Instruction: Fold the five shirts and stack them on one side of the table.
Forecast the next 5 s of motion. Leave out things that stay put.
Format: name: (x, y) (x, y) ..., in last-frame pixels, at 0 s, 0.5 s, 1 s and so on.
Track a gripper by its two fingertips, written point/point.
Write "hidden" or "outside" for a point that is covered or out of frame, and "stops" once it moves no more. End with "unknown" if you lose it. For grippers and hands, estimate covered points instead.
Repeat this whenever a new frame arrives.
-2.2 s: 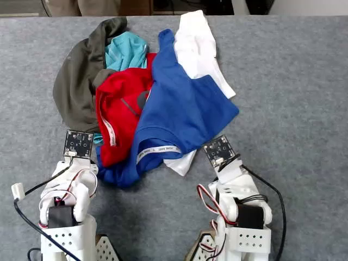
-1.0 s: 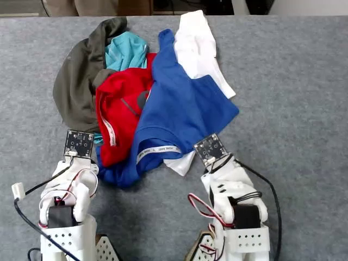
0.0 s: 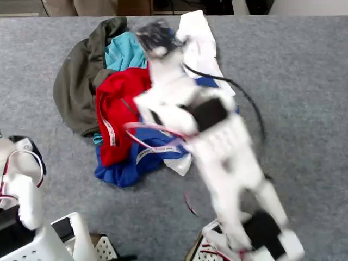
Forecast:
red shirt: (125, 109) (128, 95) (131, 82) (134, 68) (177, 94) (219, 119) (247, 136) (250, 139) stops
royal blue shirt: (169, 119) (165, 120) (161, 121) (158, 122) (161, 121) (165, 119) (162, 115) (124, 103) (87, 99) (103, 111) (100, 112)
white printed shirt: (195, 88) (193, 89) (192, 89) (191, 90) (191, 90) (191, 90) (187, 90) (155, 85) (119, 78) (125, 84) (124, 84)
turquoise shirt: (121, 79) (121, 79) (121, 79) (121, 79) (120, 82) (119, 85) (116, 87) (113, 88) hidden hidden hidden
left gripper: (9, 138)/(15, 137) (6, 144)/(12, 143) (3, 150)/(9, 149) (0, 157)/(5, 156) (53, 128)/(60, 128) (105, 99)/(115, 100) (128, 75)/(136, 76) (78, 57)/(83, 56) (43, 49)/(49, 47) (83, 62)/(88, 60) (87, 69)/(92, 66)
right gripper: (154, 73)/(174, 64) (169, 51)/(185, 44) (184, 30)/(195, 24) (198, 8)/(206, 4) (224, 42)/(230, 40) (249, 77)/(255, 76) (254, 111)/(260, 111) (240, 132)/(245, 131) (239, 135)/(244, 134) stops

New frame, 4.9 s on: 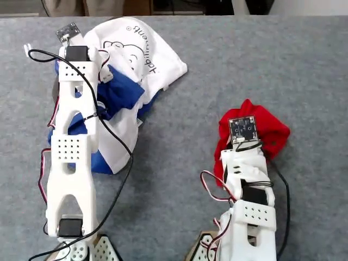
royal blue shirt: (101, 112) (84, 108) (33, 120) (18, 123) (38, 111) (47, 110) (42, 106) (14, 100) (16, 95) (26, 94) (23, 99)
white printed shirt: (125, 84) (110, 81) (48, 91) (14, 99) (14, 98) (18, 98) (22, 100) (33, 108) stops
left gripper: (88, 69)/(93, 66) (43, 64)/(48, 61) outside outside (55, 63)/(61, 61) (79, 69)/(85, 69) (76, 67)/(81, 67) (4, 51)/(10, 48) (0, 59)/(4, 55) outside (82, 63)/(107, 64)

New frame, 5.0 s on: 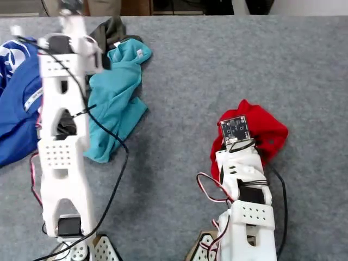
red shirt: (248, 139) (248, 139) (248, 139) (248, 139) (248, 139) (248, 139) (212, 129) (158, 132) (176, 139) (205, 145) (209, 148)
royal blue shirt: (23, 99) (23, 99) (23, 101) (14, 113) stops
turquoise shirt: (111, 103) (111, 103) (86, 83) (19, 68) (46, 84) (54, 82) (52, 79) stops
dark olive shirt: (88, 76) (90, 75) (90, 59) (24, 52) (34, 73) (31, 76) stops
left gripper: (82, 63)/(107, 64) (91, 71)/(100, 73) (49, 34)/(55, 32) outside (8, 46)/(22, 41) (1, 34)/(19, 20) outside outside outside (26, 143)/(56, 144) (26, 143)/(55, 145)
right gripper: (233, 136)/(238, 135) (233, 136)/(238, 135) (233, 136)/(238, 135) (233, 136)/(238, 135) (233, 136)/(238, 135) (233, 136)/(238, 135) (182, 113)/(186, 110) (166, 97)/(170, 93) (216, 118)/(221, 113) (262, 145)/(269, 137) (243, 164)/(250, 150)

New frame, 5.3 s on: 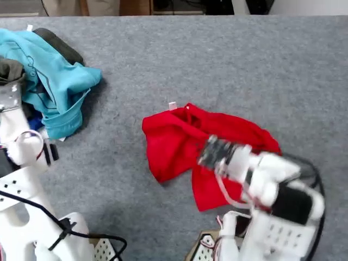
red shirt: (212, 150) (212, 150) (213, 151) (215, 143) (214, 137) (214, 137) (215, 137) (216, 136) (217, 136) (219, 136) (209, 133)
left gripper: (26, 143)/(55, 145) (19, 157)/(47, 153) (14, 168)/(40, 160) (14, 167)/(39, 159) (13, 165)/(38, 157) (13, 165)/(37, 156) (12, 164)/(36, 156) (12, 163)/(35, 155) (12, 165)/(37, 157) (13, 168)/(40, 161) (14, 165)/(41, 159)
right gripper: (232, 175)/(239, 158) (210, 175)/(215, 156) (192, 171)/(195, 153) (202, 136)/(204, 130) (203, 111)/(207, 107) (198, 125)/(200, 117) (192, 138)/(192, 128) (186, 151)/(185, 138) (186, 141)/(185, 135) (177, 137)/(178, 132) (180, 126)/(182, 121)

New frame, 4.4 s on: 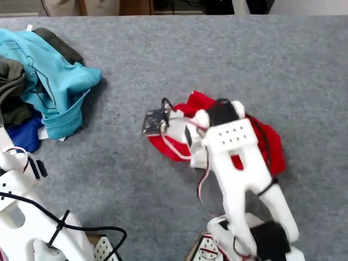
red shirt: (221, 136) (209, 135) (209, 125) (210, 129) (212, 137) (212, 139) (213, 139) (197, 111) (175, 79) (172, 107) (170, 136)
left gripper: (13, 168)/(40, 161) (13, 168)/(40, 161) (17, 155)/(45, 152) (61, 144)/(84, 145) (116, 134)/(132, 138) (140, 127)/(151, 131) (144, 126)/(151, 128) (113, 90)/(119, 92) (73, 48)/(78, 50) (82, 79)/(88, 81) (92, 111)/(98, 112)
right gripper: (179, 136)/(181, 131) (167, 140)/(169, 134) (230, 72)/(235, 68) (248, 85)/(254, 81) (255, 117)/(260, 115) (257, 130)/(263, 129) (257, 130)/(263, 129) (276, 90)/(282, 88) (299, 40)/(305, 36) (284, 60)/(294, 55) (269, 80)/(282, 73)

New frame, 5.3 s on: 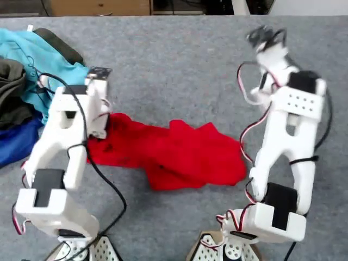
red shirt: (169, 153) (164, 152) (165, 151) (165, 152) (165, 152) (165, 152) (165, 152) (165, 152) (165, 150) (163, 150) (162, 151)
left gripper: (97, 129)/(104, 131) (82, 121)/(95, 124) (86, 121)/(104, 125) (94, 126)/(108, 131) (94, 130)/(108, 136) (94, 133)/(108, 141) (96, 138)/(108, 144) (97, 138)/(106, 141) (93, 121)/(100, 123) (87, 121)/(93, 124) (82, 140)/(88, 142)
right gripper: (260, 92)/(276, 84) (242, 126)/(257, 116) (238, 130)/(252, 121) (238, 131)/(252, 121) (238, 131)/(252, 121) (238, 131)/(252, 121) (238, 131)/(252, 121) (238, 131)/(252, 121) (238, 130)/(252, 121) (231, 129)/(244, 120) (219, 128)/(230, 119)

